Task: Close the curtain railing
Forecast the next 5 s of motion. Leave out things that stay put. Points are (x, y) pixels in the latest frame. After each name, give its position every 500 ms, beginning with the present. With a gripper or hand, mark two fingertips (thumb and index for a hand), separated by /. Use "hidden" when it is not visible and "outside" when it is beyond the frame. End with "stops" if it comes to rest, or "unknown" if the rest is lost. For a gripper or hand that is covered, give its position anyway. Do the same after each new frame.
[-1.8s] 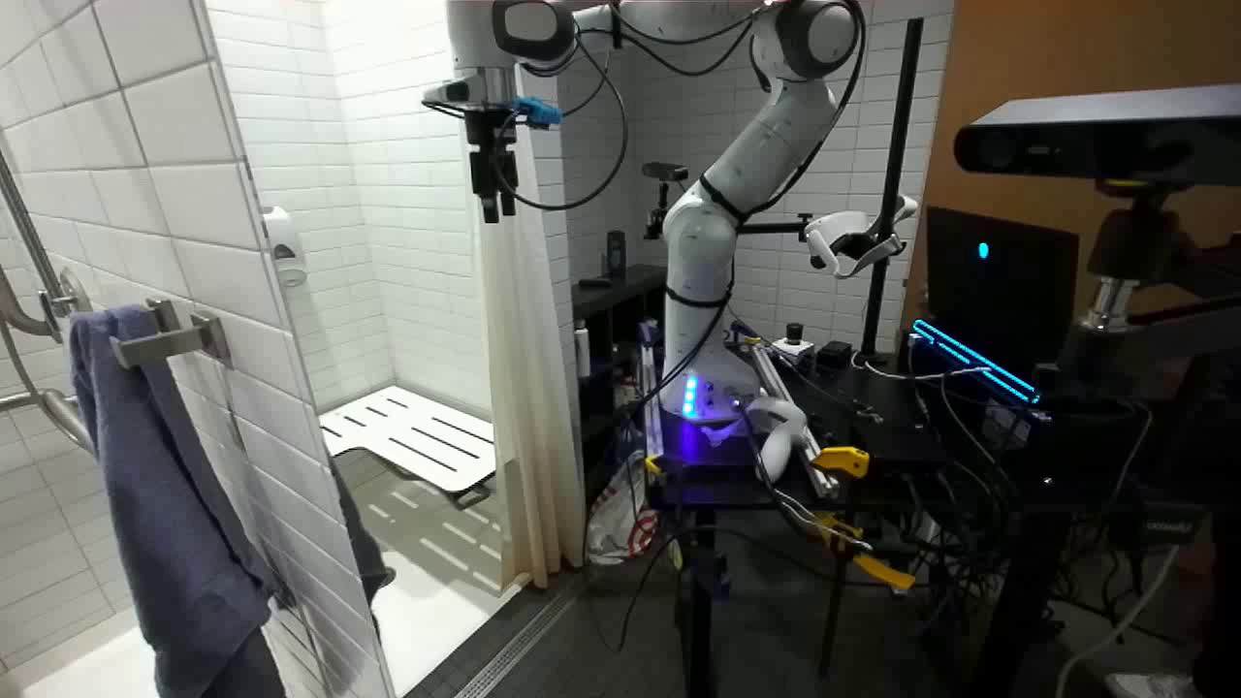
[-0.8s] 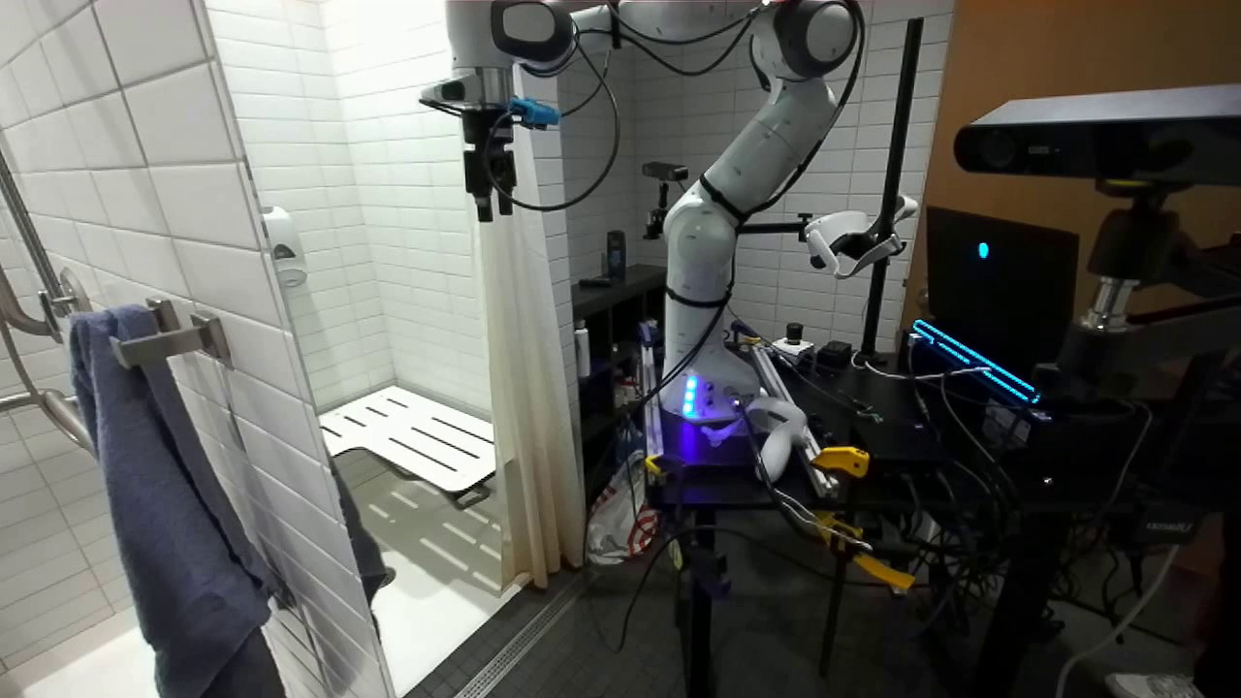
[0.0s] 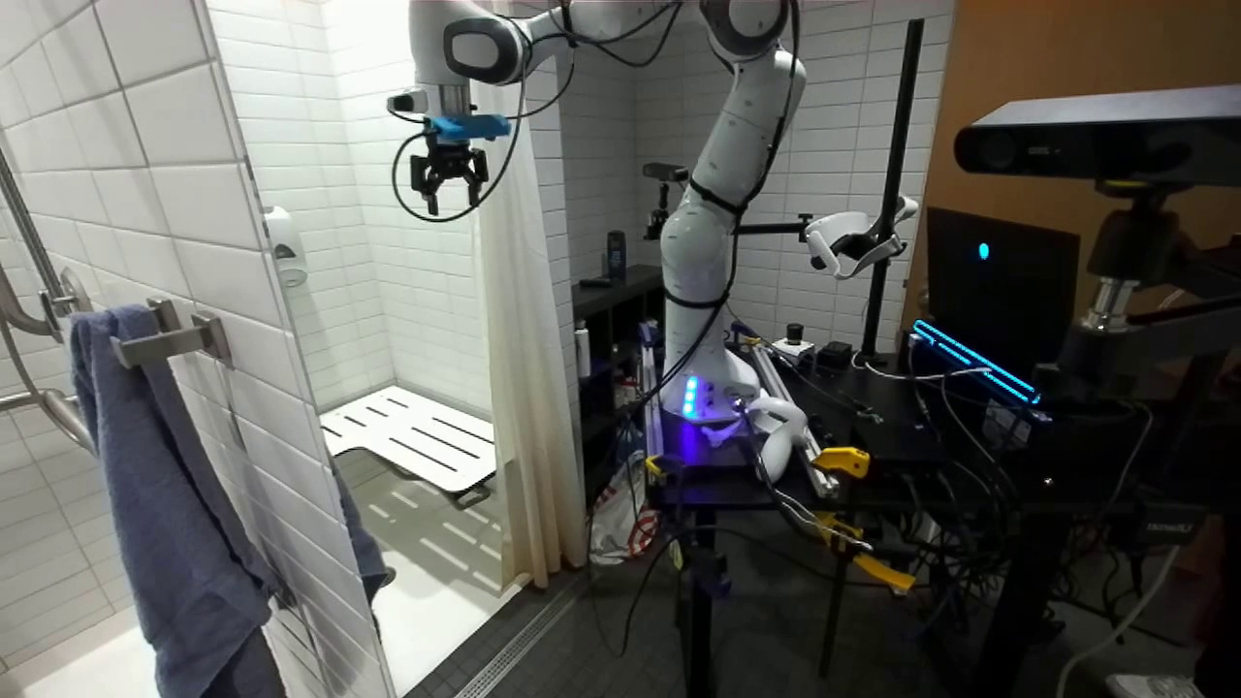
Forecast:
robot gripper: (434, 215)/(473, 207) (429, 220)/(469, 210) (425, 223)/(465, 211) (426, 226)/(467, 213) (433, 229)/(473, 220) (445, 219)/(480, 215) (460, 206)/(490, 205) stops

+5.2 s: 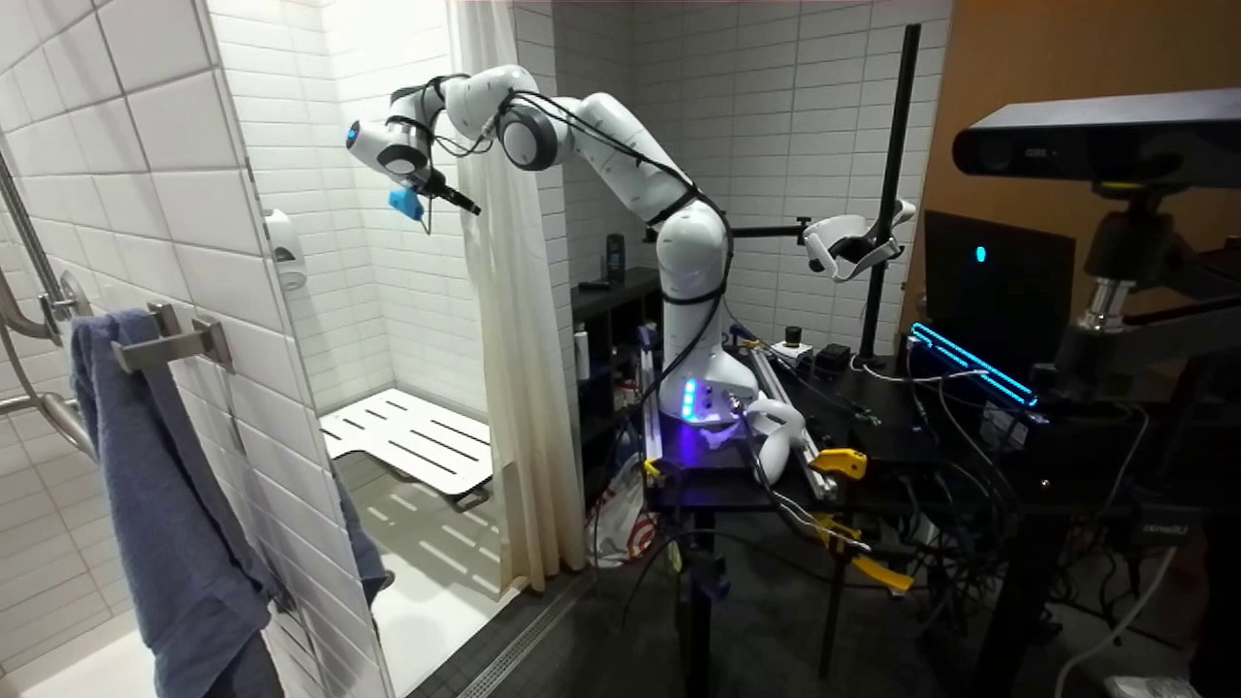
robot gripper: (469, 207)/(479, 213) (478, 184)/(488, 186) (459, 155)/(470, 160) (459, 167)/(470, 173) (467, 171)/(478, 179) (476, 149)/(485, 163) (491, 136)/(500, 148) (499, 148)/(507, 157) (500, 173)/(506, 178) (492, 177)/(498, 180) (484, 181)/(490, 181)

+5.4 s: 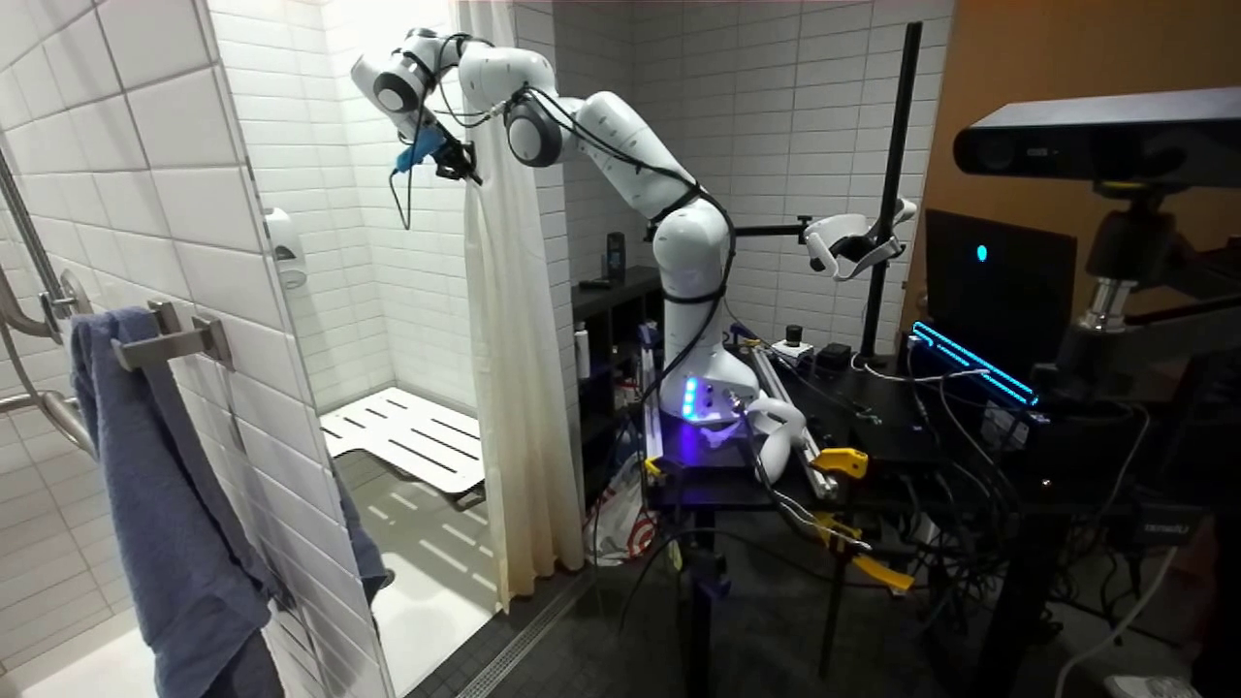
cream shower curtain: (520, 301) (502, 305) (488, 311) (488, 312) (489, 312) (488, 312) (484, 313) (473, 316) (464, 316) (457, 318) (449, 320)
robot gripper: (477, 184)/(483, 182) (450, 183)/(454, 181) (431, 182)/(435, 180) (429, 182)/(434, 180) (429, 182)/(434, 180) (427, 182)/(433, 180) (418, 180)/(423, 178) (398, 180)/(402, 178) (382, 180)/(388, 178) (370, 178)/(376, 176) (360, 176)/(366, 174)
human hand: outside outside outside outside outside (1182, 199)/(1161, 208) (1183, 208)/(1164, 212) (1189, 216)/(1171, 220) (1189, 225)/(1173, 229) stops

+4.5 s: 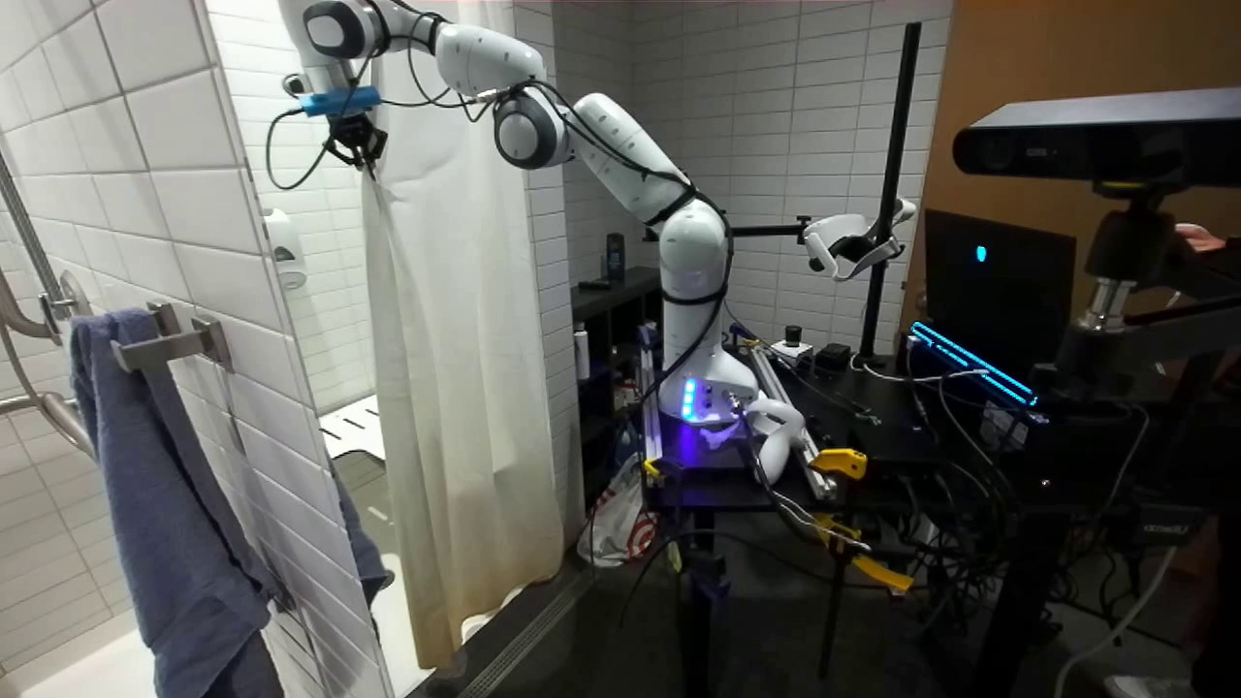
cream shower curtain: (458, 318) (450, 320) (442, 322) (432, 323) stops
robot gripper: (370, 178)/(376, 176) (361, 176)/(366, 174) (351, 174)/(357, 173) (343, 162)/(349, 160) (338, 156)/(344, 154) (337, 155)/(343, 153) (336, 155)/(342, 153) (335, 155)/(341, 153) (335, 156)/(341, 154) (334, 158)/(340, 156) (320, 159)/(325, 157)
human hand: (1191, 227)/(1173, 231) (1194, 232)/(1177, 235) (1198, 237)/(1181, 239) (1202, 240)/(1184, 243) outside outside outside outside outside (1212, 213)/(1191, 233) (1210, 216)/(1191, 234)

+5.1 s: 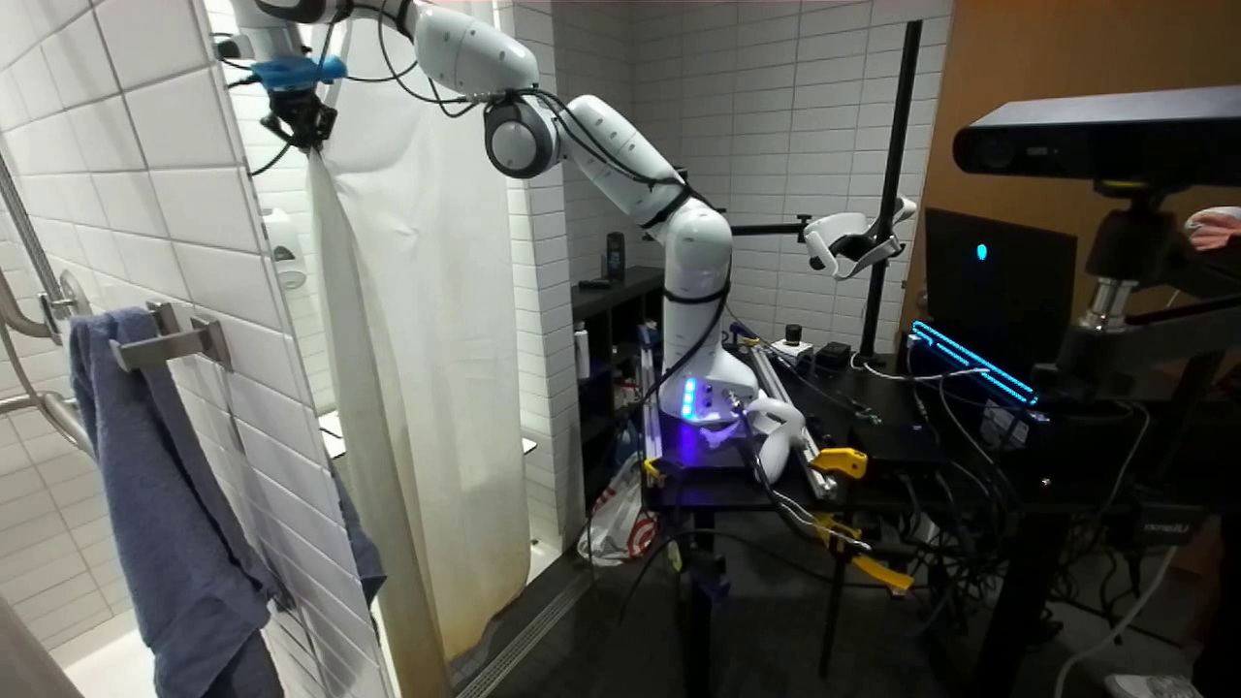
cream shower curtain: (423, 326) (399, 326) (384, 326) (377, 326) (376, 326) (396, 321) (401, 312) (391, 314) stops
robot gripper: (316, 159)/(322, 157) (279, 159)/(285, 157) (252, 161)/(258, 159) (242, 161)/(248, 159) (237, 161)/(244, 159) (223, 161)/(248, 155) (221, 157)/(248, 153) (231, 149)/(264, 148) (233, 116)/(273, 122) (279, 140)/(311, 119) (319, 144)/(348, 115)

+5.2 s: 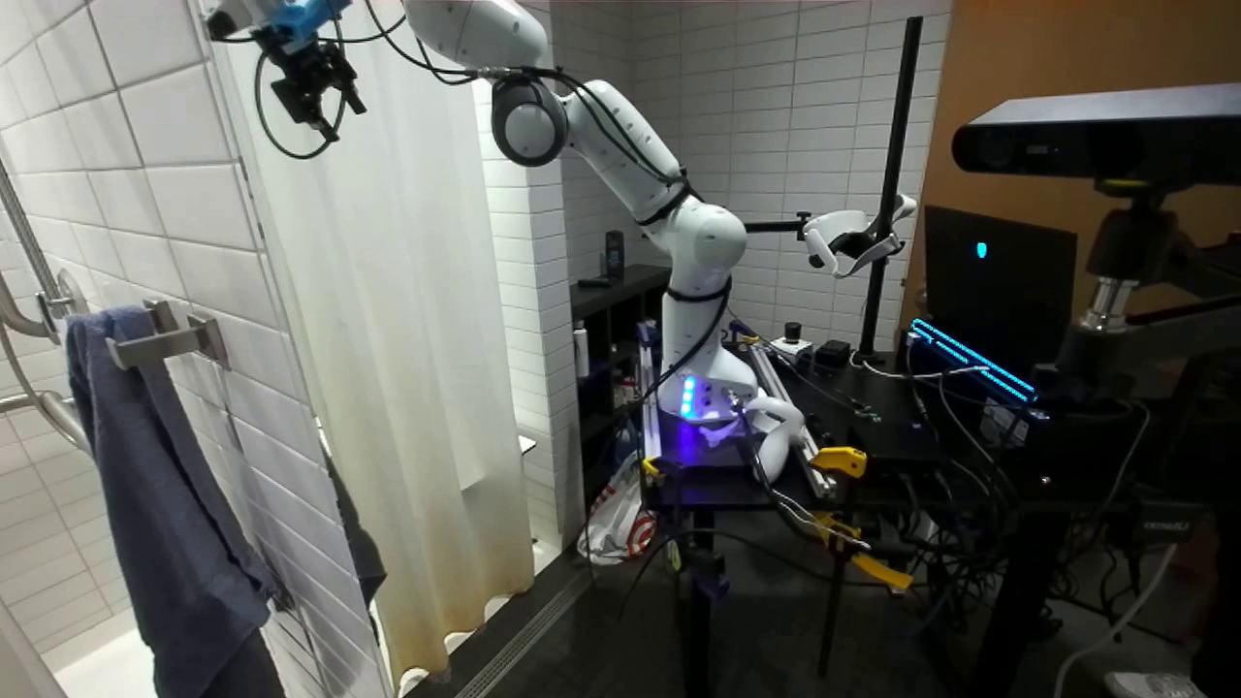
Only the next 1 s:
robot gripper: (333, 142)/(363, 112) (360, 138)/(387, 111) (382, 138)/(411, 112)

